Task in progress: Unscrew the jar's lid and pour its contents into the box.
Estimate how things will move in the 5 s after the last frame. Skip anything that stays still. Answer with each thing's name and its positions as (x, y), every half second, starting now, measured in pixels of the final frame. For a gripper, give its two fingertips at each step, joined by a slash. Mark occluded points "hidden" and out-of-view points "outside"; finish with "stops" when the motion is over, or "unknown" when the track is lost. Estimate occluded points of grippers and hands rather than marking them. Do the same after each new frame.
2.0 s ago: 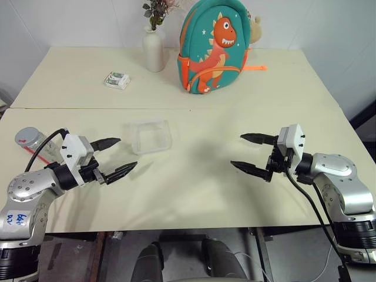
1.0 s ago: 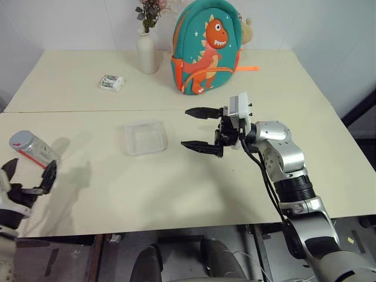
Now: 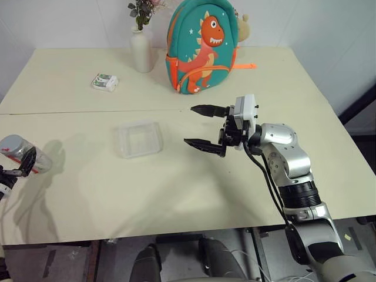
silver jar with red stripe: (28, 155) (28, 155) (58, 135) (142, 138) (176, 146) (179, 148) (179, 147) (181, 157) (183, 160) (176, 155) (174, 152)
gray lid with red mark: (11, 145) (11, 145) (43, 123) (139, 121) (175, 130) (179, 133) (177, 132) (182, 142) (185, 147) (176, 142) (173, 137)
left gripper: (0, 149)/(35, 147) (9, 152)/(40, 148) (45, 129)/(66, 129) (139, 125)/(154, 137) (175, 133)/(186, 147) (177, 135)/(188, 149) (177, 134)/(187, 148) (182, 142)/(190, 162) (185, 145)/(192, 167) (176, 140)/(185, 159) (173, 138)/(184, 154)
right gripper: (190, 109)/(184, 140) (192, 106)/(184, 137) (193, 107)/(184, 137) (195, 113)/(186, 142) (177, 113)/(166, 139) (174, 119)/(163, 143) (173, 123)/(166, 139) (173, 133)/(174, 153) (173, 139)/(180, 160) (173, 119)/(181, 152) (170, 113)/(170, 143)

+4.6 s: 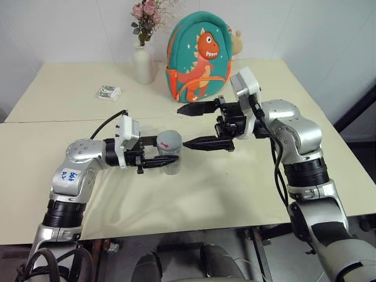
silver jar with red stripe: (170, 155) (175, 151) (178, 148) (171, 147) (169, 149) (175, 148) stops
gray lid with red mark: (169, 141) (174, 136) (176, 133) (170, 133) (167, 134) (173, 133) stops
left gripper: (170, 140)/(179, 157) (174, 137)/(185, 153) (175, 134)/(188, 149) (169, 134)/(181, 149) (166, 136)/(179, 151) (172, 136)/(184, 150) stops
right gripper: (177, 112)/(182, 144) (168, 113)/(167, 142) (164, 115)/(158, 141) (179, 114)/(174, 139) (191, 111)/(186, 134) (167, 117)/(161, 143) (169, 116)/(163, 141) (176, 117)/(170, 142) (180, 120)/(175, 143) (175, 121)/(170, 143) (170, 123)/(166, 142)

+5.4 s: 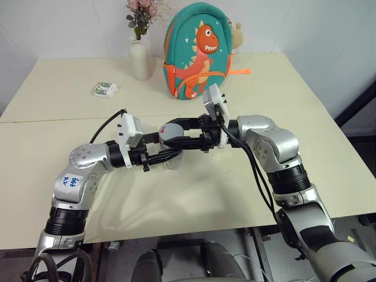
silver jar with red stripe: (172, 148) (166, 148) (160, 149) (158, 148) (152, 143) (127, 125) (113, 117) (118, 102) (132, 106) (107, 91) (47, 117)
gray lid with red mark: (171, 133) (194, 128) (216, 124) (222, 151) (220, 154) (221, 154) (221, 154) (220, 153) (220, 153) (219, 152) (216, 150)
left gripper: (170, 136)/(183, 150) (164, 136)/(177, 150) (158, 136)/(171, 150) (156, 136)/(168, 150) (150, 131)/(163, 144) (122, 115)/(139, 126) (110, 109)/(126, 115) (119, 103)/(133, 99) (136, 112)/(147, 112) (106, 92)/(120, 83) (36, 110)/(55, 108)
right gripper: (166, 124)/(163, 142) (190, 120)/(185, 135) (213, 117)/(207, 128) (221, 143)/(213, 154) (220, 131)/(210, 149) (204, 101)/(201, 132) (200, 105)/(196, 134) (201, 109)/(194, 135) (197, 103)/(189, 126) (196, 106)/(189, 128) (193, 112)/(189, 139)

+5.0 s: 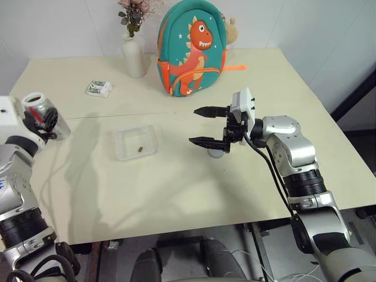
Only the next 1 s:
silver jar with red stripe: (47, 117) (43, 145) (38, 148)
left gripper: (36, 110)/(55, 108) (31, 139)/(51, 135) (19, 149)/(57, 148)

